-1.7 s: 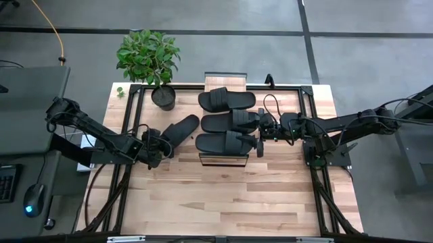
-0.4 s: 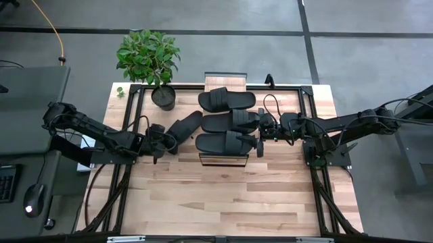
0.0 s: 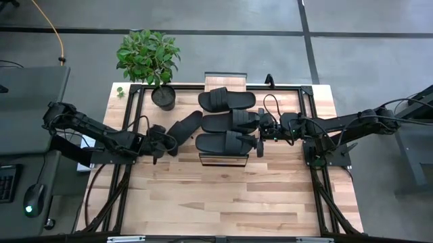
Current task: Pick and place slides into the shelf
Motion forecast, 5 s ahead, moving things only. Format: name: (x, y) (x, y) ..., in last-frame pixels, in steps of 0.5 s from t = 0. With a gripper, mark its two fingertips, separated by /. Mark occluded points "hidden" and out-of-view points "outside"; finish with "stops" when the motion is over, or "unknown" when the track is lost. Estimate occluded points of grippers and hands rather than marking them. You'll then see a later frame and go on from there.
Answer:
robot's left gripper: (175, 137)/(176, 137) (180, 148)/(180, 150) (176, 144)/(178, 151) (178, 145)/(179, 153) (174, 142)/(175, 149) (174, 139)/(175, 145) (174, 132)/(176, 138) (178, 132)/(180, 138) (177, 130)/(179, 136) (177, 131)/(178, 133) (176, 131)/(176, 132)

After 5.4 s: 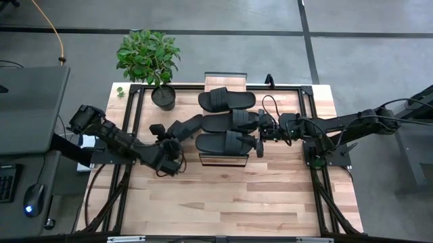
black slide sandal: (182, 130) (176, 127) (179, 128) (178, 130) (181, 130) (180, 127) (181, 123) (182, 119) (188, 117) (192, 126) (196, 130)
robot's left gripper: (174, 130)/(174, 130) (164, 128)/(164, 128) (165, 129)/(165, 129) (165, 130)/(165, 130) (170, 131)/(170, 131) (168, 130)/(168, 130) (165, 122)/(165, 122) (164, 119)/(164, 119) (171, 115)/(171, 115) (180, 126)/(180, 126) (183, 130)/(183, 130)
robot's right gripper: (236, 138)/(237, 127) (237, 139)/(238, 129) (237, 138)/(238, 128) (237, 138)/(238, 128) (237, 139)/(238, 129) (237, 139)/(239, 129) (237, 139)/(239, 130) (237, 138)/(239, 128) (231, 142)/(231, 131) (231, 137)/(230, 128) (231, 128)/(230, 121)

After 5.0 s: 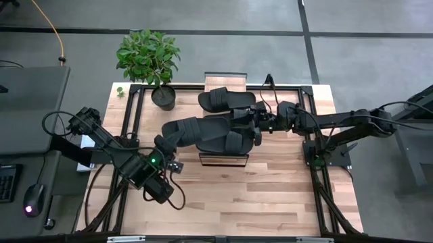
black slide sandal: (196, 130) (196, 128) (198, 130) (197, 130) (197, 129) (196, 129) (197, 126) (204, 113) (211, 99) (217, 88) (222, 77)
robot's left gripper: (183, 130)/(183, 130) (184, 128)/(184, 128) (185, 129)/(185, 129) (185, 129)/(185, 129) (187, 131)/(187, 132) (186, 131)/(187, 133) (176, 122)/(179, 129) (168, 114)/(173, 123) (159, 107)/(165, 116) stops
robot's right gripper: (231, 128)/(230, 121) (231, 127)/(231, 120) (224, 135)/(221, 128) (220, 130)/(219, 126) (219, 129)/(219, 127) (219, 127)/(219, 126) (220, 124)/(219, 122) (224, 112)/(224, 111) (230, 98)/(230, 97) (237, 85)/(237, 85) (244, 76)/(244, 76)

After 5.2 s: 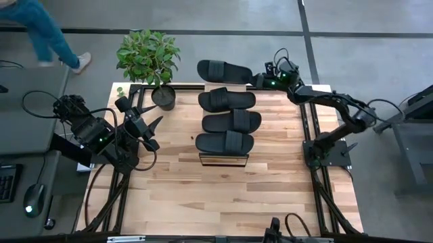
black slide sandal: (225, 72) (225, 77) (224, 80) (224, 82) stops
robot's left gripper: (157, 106)/(163, 115) (158, 107)/(163, 116) (158, 107)/(163, 116) (158, 109)/(164, 117) (159, 110)/(164, 118) (158, 109)/(163, 117) (158, 110)/(163, 118) (159, 112)/(164, 120) (159, 113)/(164, 121) (153, 109)/(157, 117) (155, 118)/(158, 127)
robot's right gripper: (242, 78)/(243, 78) (241, 82)/(241, 82) (241, 85)/(241, 85) (240, 87)/(241, 87) (241, 88)/(241, 88) (240, 88)/(241, 89) (243, 84)/(245, 85) (248, 82)/(250, 84) (257, 70)/(259, 71) (271, 69)/(270, 66) (274, 85)/(272, 78)

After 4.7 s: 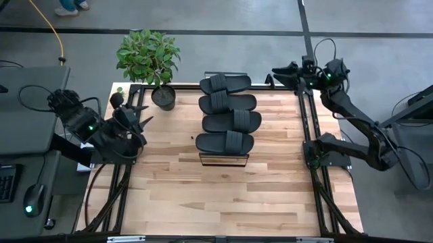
robot's left gripper: (150, 107)/(154, 116) (161, 135)/(161, 144) (159, 133)/(159, 142) (162, 141)/(160, 151) (162, 138)/(161, 148) (183, 130)/(182, 138) (169, 128)/(167, 137) (161, 127)/(159, 135) (161, 127)/(159, 135) (161, 128)/(159, 137) (161, 133)/(159, 142)
robot's right gripper: (273, 74)/(272, 70) (272, 89)/(269, 81) (265, 96)/(263, 90) (261, 118)/(257, 109) (250, 123)/(247, 113) (245, 124)/(241, 114) (257, 129)/(251, 119) (283, 140)/(275, 127) (317, 144)/(309, 131) (317, 147)/(309, 134) (316, 150)/(308, 137)

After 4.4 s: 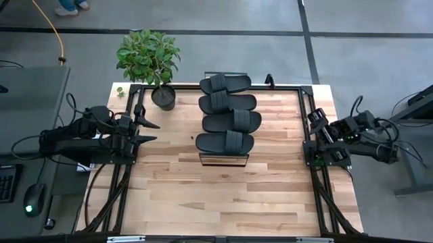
robot's left gripper: (161, 128)/(159, 137) (161, 132)/(158, 141) (165, 134)/(162, 143) (167, 135)/(164, 144) (168, 137)/(166, 146) (171, 139)/(168, 147) (172, 141)/(170, 149) (174, 140)/(172, 148) stops
robot's right gripper: (318, 147)/(309, 134) (315, 150)/(307, 137) (313, 151)/(305, 139) (311, 152)/(304, 140) (309, 152)/(302, 140) (308, 151)/(301, 139) (301, 150)/(295, 138) (281, 140)/(277, 129) (273, 136)/(272, 126) (269, 141)/(269, 131) (269, 140)/(269, 131)

